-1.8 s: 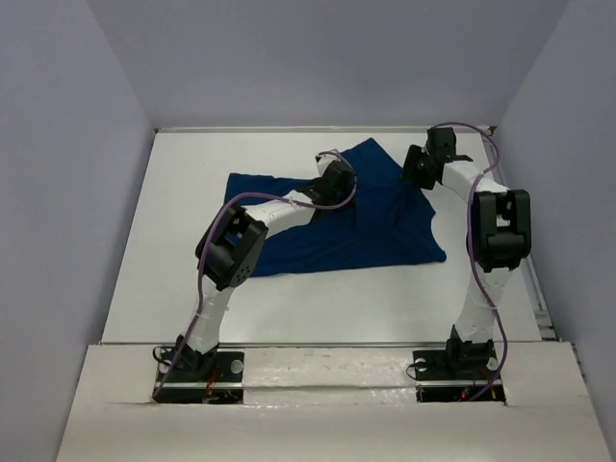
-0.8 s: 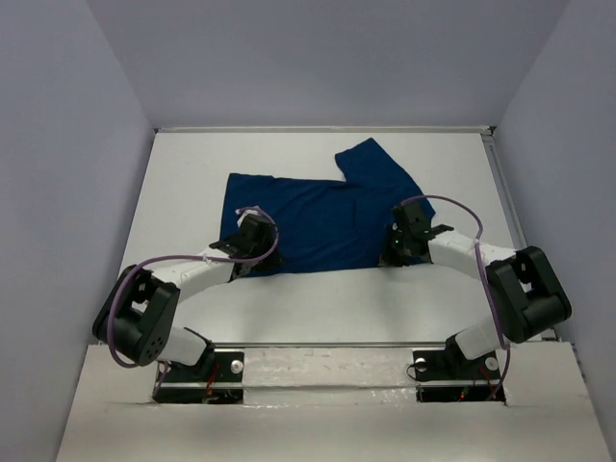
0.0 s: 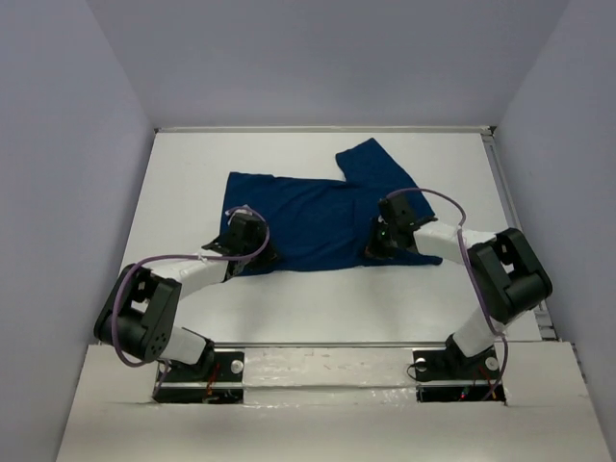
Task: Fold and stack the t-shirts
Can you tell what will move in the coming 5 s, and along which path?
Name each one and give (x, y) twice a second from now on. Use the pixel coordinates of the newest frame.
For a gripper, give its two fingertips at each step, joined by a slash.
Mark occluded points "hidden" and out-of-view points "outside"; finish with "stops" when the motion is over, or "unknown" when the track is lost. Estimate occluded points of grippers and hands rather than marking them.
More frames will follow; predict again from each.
dark blue t-shirt: (336, 218) (338, 233) stops
robot's left gripper: (271, 261)/(281, 256) (266, 289)/(277, 281) (256, 199)/(258, 198) (231, 182)/(241, 176) (229, 188)/(240, 184) (234, 186)/(236, 185) (232, 187)/(234, 186) (232, 184)/(234, 183) (233, 184)/(235, 183) (233, 184)/(235, 183) (234, 179)/(236, 178)
robot's right gripper: (363, 255)/(363, 255) (377, 284)/(377, 284) (370, 245)/(370, 245) (373, 248)/(373, 248) (373, 254)/(373, 254) (363, 220)/(367, 220) (384, 145)/(395, 150) (371, 145)/(382, 151) (375, 149)/(380, 152) (376, 153)/(381, 155) (378, 156)/(378, 156)

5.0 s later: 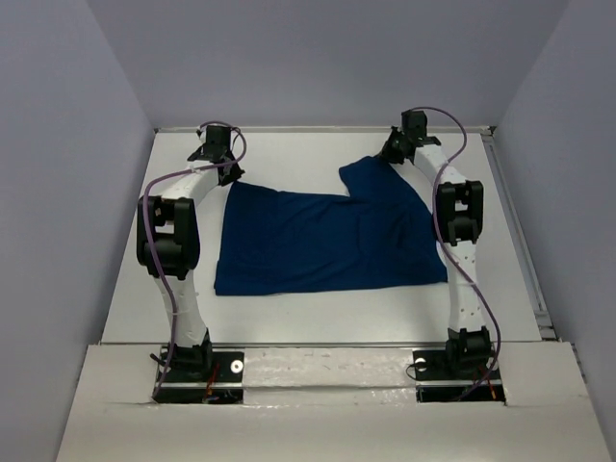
dark blue t-shirt: (338, 234) (337, 239) (331, 249) (332, 254) stops
robot's left gripper: (235, 179)/(237, 178) (230, 190)/(232, 189) (219, 205)/(221, 205) (217, 231)/(219, 230) (206, 239)/(229, 229) (224, 241)/(243, 232) (227, 237)/(245, 230) (227, 237)/(245, 229) (228, 236)/(245, 228) (228, 229)/(245, 221) (280, 234)/(295, 231)
robot's right gripper: (379, 157)/(379, 157) (400, 173)/(400, 173) (422, 221)/(422, 221) (423, 259)/(423, 259) (418, 257)/(422, 259) (395, 236)/(408, 241) (395, 231)/(405, 234) (395, 233)/(395, 233) (366, 254)/(366, 254) (377, 249)/(380, 250) (431, 215)/(437, 220)

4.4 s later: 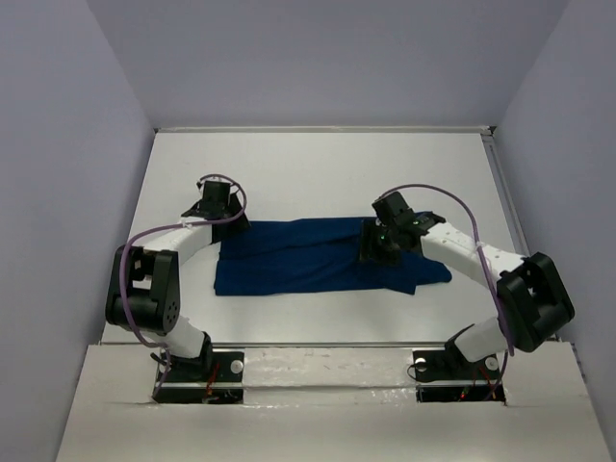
robot's left gripper: (228, 233)/(245, 226) (265, 224)/(281, 221) (297, 257)/(312, 255) (300, 265)/(315, 264) (302, 265)/(317, 263) (303, 264)/(317, 263) (303, 264)/(317, 263) (286, 233)/(306, 230) (245, 237)/(262, 229) (222, 230)/(238, 220) (219, 219)/(234, 209)
robot's right gripper: (358, 260)/(375, 262) (428, 217)/(434, 221) (426, 215)/(432, 219) (422, 224)/(426, 227) (426, 218)/(426, 218) (430, 207)/(430, 207) (429, 203)/(431, 204) (434, 204)/(434, 204) (407, 264)/(407, 264) (410, 266)/(410, 266) (415, 253)/(416, 255)

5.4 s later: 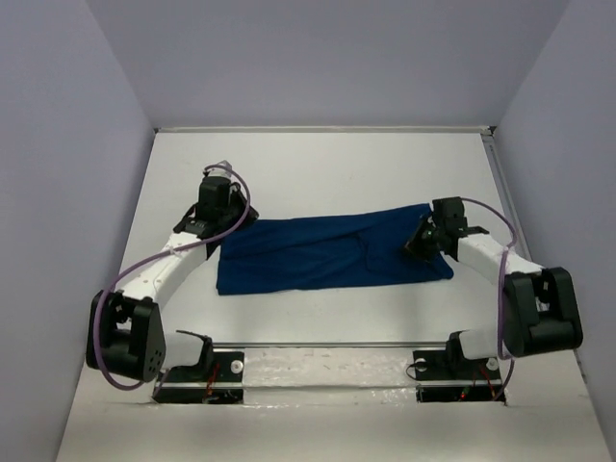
dark blue t-shirt: (334, 250) (307, 229) (289, 206) (285, 200) (298, 206) (323, 227) (330, 234) (330, 235) (330, 239) (329, 225) (328, 210)
robot's left gripper: (256, 214)/(257, 213) (265, 190)/(267, 190) (228, 178)/(246, 172) (244, 184)/(246, 184) (243, 193)/(246, 192) (255, 243)/(265, 240) (266, 294)/(282, 289) (283, 308)/(292, 304) (288, 321)/(289, 321) (288, 304)/(290, 303) (282, 230)/(284, 229)
robot's right gripper: (398, 251)/(398, 251) (350, 186)/(351, 186) (333, 152)/(334, 152) (283, 281)/(301, 286) (284, 277)/(284, 277) (361, 299)/(361, 299) (369, 315)/(387, 323) (366, 322)/(373, 326) (369, 327)/(369, 327) (373, 310)/(373, 310) (374, 233)/(374, 233)

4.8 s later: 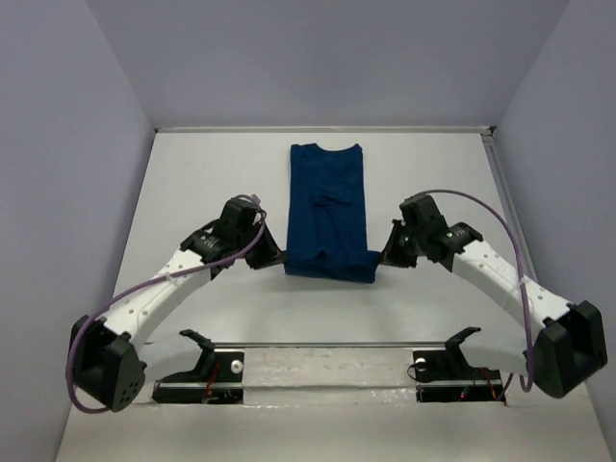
dark blue t-shirt: (328, 215) (327, 203) stops
robot's left gripper: (285, 260)/(286, 259) (287, 205)/(289, 204) (293, 197)/(295, 196) (277, 186)/(295, 180) (299, 237)/(304, 235) (294, 250)/(299, 248) (293, 248)/(297, 246) (297, 235)/(302, 234) (292, 244)/(297, 243) (273, 233)/(283, 230) (273, 255)/(287, 250)
robot's right gripper: (378, 261)/(378, 261) (370, 210)/(370, 210) (370, 204)/(370, 204) (365, 190)/(371, 191) (333, 216)/(333, 216) (324, 206)/(324, 206) (339, 149)/(339, 149) (346, 211)/(346, 211) (337, 186)/(337, 186) (354, 184)/(357, 185) (362, 251)/(362, 251)

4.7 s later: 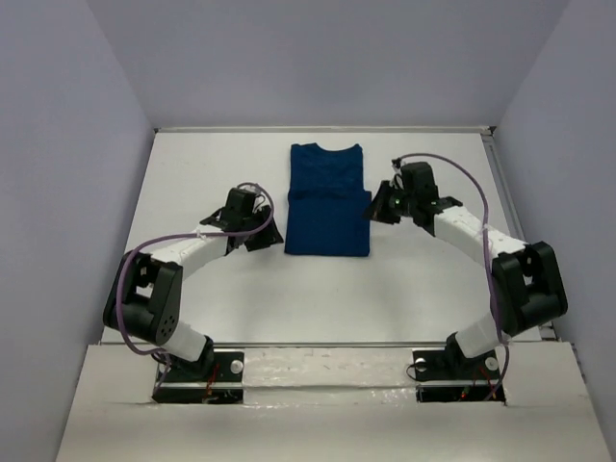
dark blue t-shirt: (328, 201) (328, 202) (328, 202) (328, 202) (327, 205) (325, 226) (322, 234) (320, 225) (321, 214) stops
robot's left gripper: (270, 244)/(283, 241) (278, 254)/(291, 249) (283, 252)/(291, 249) (282, 250)/(288, 248) (285, 250)/(286, 249) (286, 293)/(288, 293) (269, 214)/(271, 213) (277, 194)/(279, 193) (267, 186)/(284, 179) (289, 180)/(292, 178) (291, 231)/(293, 231)
robot's right gripper: (361, 215)/(361, 215) (358, 247)/(367, 251) (359, 253)/(371, 259) (358, 251)/(363, 254) (361, 258)/(361, 258) (376, 287)/(376, 287) (366, 211)/(366, 211) (358, 197)/(358, 197) (353, 187)/(359, 189) (364, 182)/(364, 182) (359, 234)/(359, 234)

